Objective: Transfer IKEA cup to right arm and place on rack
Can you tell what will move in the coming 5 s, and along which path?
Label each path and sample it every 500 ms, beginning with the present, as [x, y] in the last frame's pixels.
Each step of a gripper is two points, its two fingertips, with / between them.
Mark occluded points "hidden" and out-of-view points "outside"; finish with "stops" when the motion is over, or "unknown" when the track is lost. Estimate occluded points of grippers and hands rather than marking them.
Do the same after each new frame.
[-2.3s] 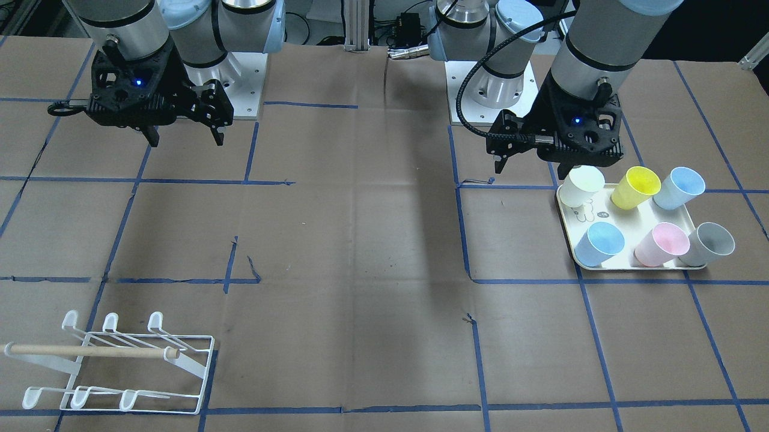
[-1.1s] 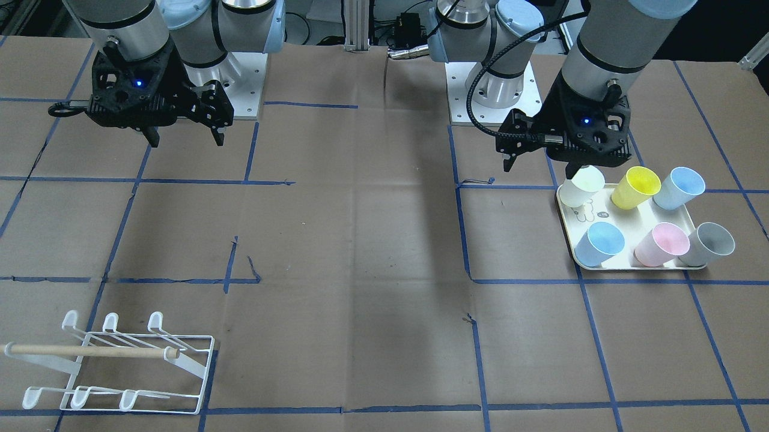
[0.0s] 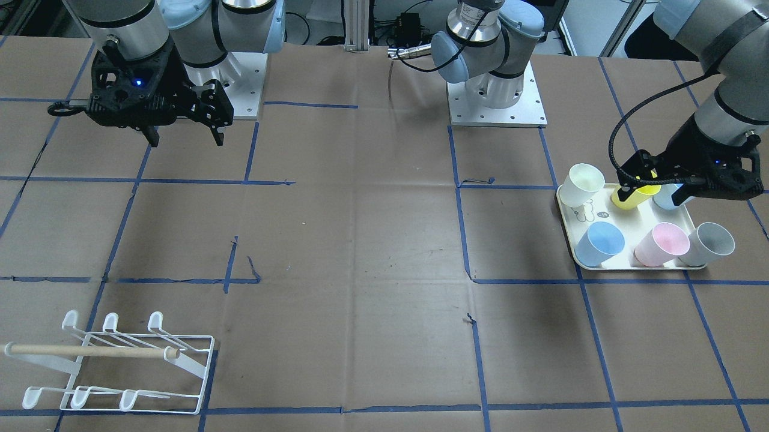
light blue cup: [600, 244] [600, 244] [600, 244] [599, 244] [599, 245] [608, 239] [621, 232] [634, 225] [656, 241] [662, 260] [609, 280]
robot's left gripper: [670, 201]/[621, 197] [641, 211]/[598, 210] [618, 221]/[578, 221] [614, 231]/[575, 232] [609, 241]/[571, 241] [595, 242]/[576, 242] [586, 235]/[585, 235] [622, 217]/[620, 217] [658, 214]/[657, 214] [654, 238]/[652, 237] [608, 258]/[606, 257]

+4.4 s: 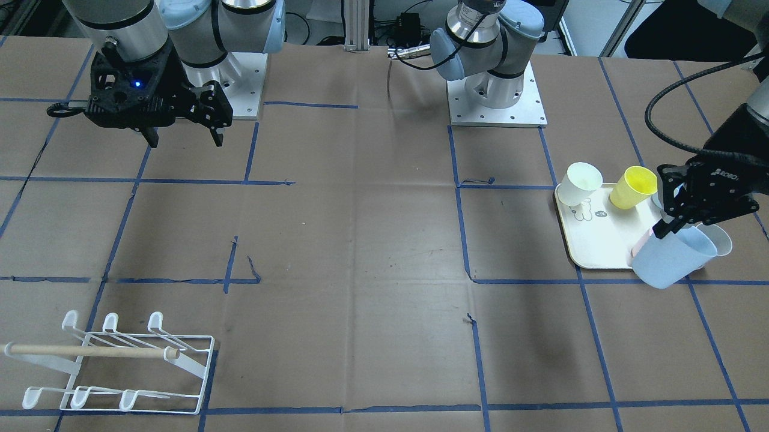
light blue cup: [673, 256] [620, 276] [567, 295] [506, 288] [450, 269] [399, 242] [363, 223] [362, 223] [360, 223] [355, 225] [351, 225]
robot's left gripper: [658, 235]/[656, 234] [620, 252]/[618, 251] [557, 266]/[556, 265] [495, 264]/[494, 263] [440, 245]/[439, 243] [383, 213]/[382, 212] [364, 199]/[363, 198] [364, 200]/[363, 199] [362, 200]/[361, 199] [352, 202]/[351, 201] [350, 202]/[349, 201]
robot's right gripper: [219, 143]/[161, 144] [219, 143]/[160, 144] [213, 152]/[154, 152] [211, 207]/[155, 204] [243, 214]/[211, 217] [264, 203]/[263, 210] [267, 210]/[274, 213] [287, 218]/[290, 218] [310, 220]/[310, 218] [332, 221]/[327, 219] [339, 228]/[335, 225]

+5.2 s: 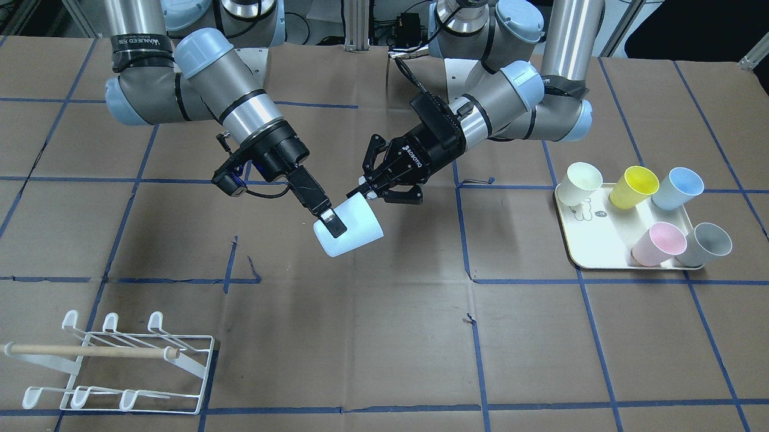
light blue cup: [350, 226] [350, 225] [350, 223] [346, 227] [340, 232] [335, 237] [278, 270] [188, 322] [104, 375] [76, 402] [83, 411]
robot's left gripper: [350, 202]/[349, 201] [349, 201]/[349, 200] [349, 199]/[348, 198] [349, 198]/[348, 195] [362, 208]/[342, 179] [394, 212]/[359, 166] [468, 234]/[424, 194] [535, 267]/[486, 251] [549, 237]/[497, 234] [566, 177]/[510, 177] [571, 155]/[518, 156]
robot's right gripper: [340, 233]/[336, 229] [342, 239]/[337, 234] [345, 240]/[340, 236] [347, 242]/[343, 238] [347, 242]/[343, 238] [342, 248]/[339, 244] [286, 288]/[278, 289] [200, 332]/[164, 340] [122, 386]/[68, 391] [90, 424]/[32, 428] outside

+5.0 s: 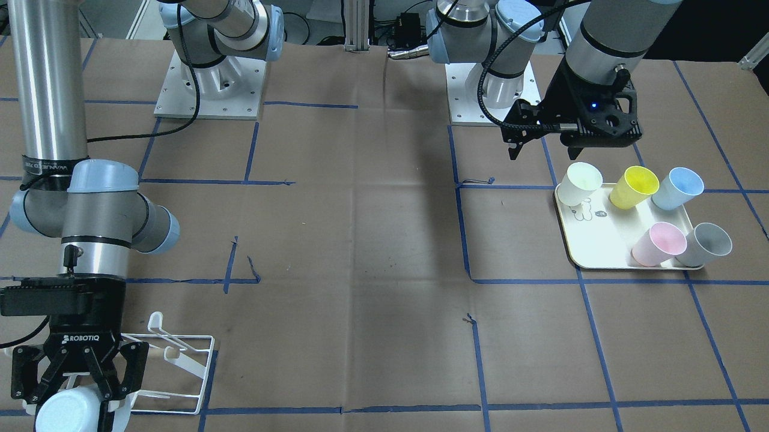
light blue cup: [82, 412] [104, 407] [119, 406] [130, 407] [135, 408] stops
white cup: [580, 185] [580, 185] [580, 185] [580, 185] [580, 185] [580, 185] [580, 185] [583, 186] [600, 193] [642, 214] [684, 235]
robot's left gripper: [569, 157]/[515, 157] [607, 134]/[560, 134] [613, 115]/[571, 116] [610, 130]/[570, 130] [596, 154]/[558, 154] [590, 164]/[553, 165] [587, 175]/[552, 175] [582, 180]/[558, 179] [578, 182]/[577, 182] [613, 185]/[612, 185] [679, 200]/[678, 200]
robot's right gripper: outside [126, 426]/[73, 430] [133, 420]/[81, 424] [137, 417]/[85, 420] [146, 410]/[77, 415] [140, 406]/[67, 413] [170, 380]/[90, 392] [239, 344]/[172, 362] [275, 309]/[239, 327] [284, 302]/[278, 313] [288, 301]/[294, 307]

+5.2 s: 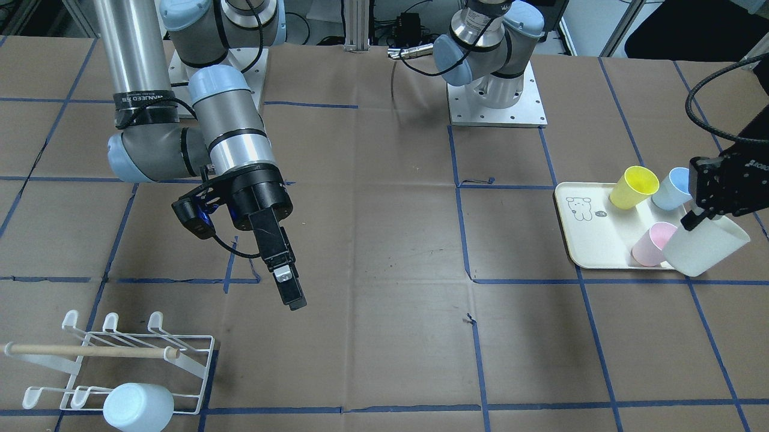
white cup: [705, 245] [637, 279] [564, 300] [488, 291] [445, 280] [402, 269] [374, 262] stops
robot's left gripper: [687, 227]/[685, 226] [642, 270]/[640, 269] [553, 280]/[552, 279] [475, 264]/[474, 263] [432, 233]/[431, 231] [377, 233]/[376, 232] [367, 241]/[366, 239] stops
robot's right gripper: [293, 300]/[299, 306] [295, 301]/[301, 306] [294, 300]/[300, 306] [293, 300]/[299, 305] [296, 298]/[300, 301] [325, 284]/[324, 286] [337, 278]/[335, 281] [339, 278]/[337, 281] [349, 274]/[346, 278] [356, 272]/[353, 277] [363, 277]/[359, 281]

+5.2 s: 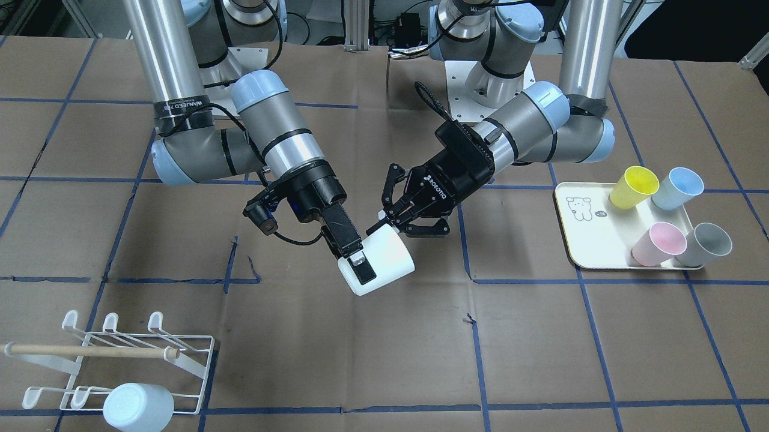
white cup: [377, 259] [378, 258] [379, 257] [382, 252] [385, 247] [352, 262] [306, 283] [260, 304] [189, 327] [104, 350] [18, 373]
robot's left gripper: [369, 238]/[368, 237] [370, 237]/[369, 236] [371, 238]/[367, 232] [381, 246]/[361, 218] [391, 249]/[359, 207] [448, 244]/[407, 193] [504, 245]/[460, 195] [563, 309]/[512, 278] [568, 315]/[518, 312] [559, 245]/[507, 247] [561, 183]/[507, 186]
robot's right gripper: [368, 279]/[363, 282] [373, 282]/[368, 284] [374, 282]/[370, 285] [376, 282]/[372, 285] [383, 278]/[378, 281] [387, 276]/[382, 280] [347, 301]/[345, 304] [269, 331]/[260, 338] [185, 351]/[153, 363] [31, 371]/outside outside

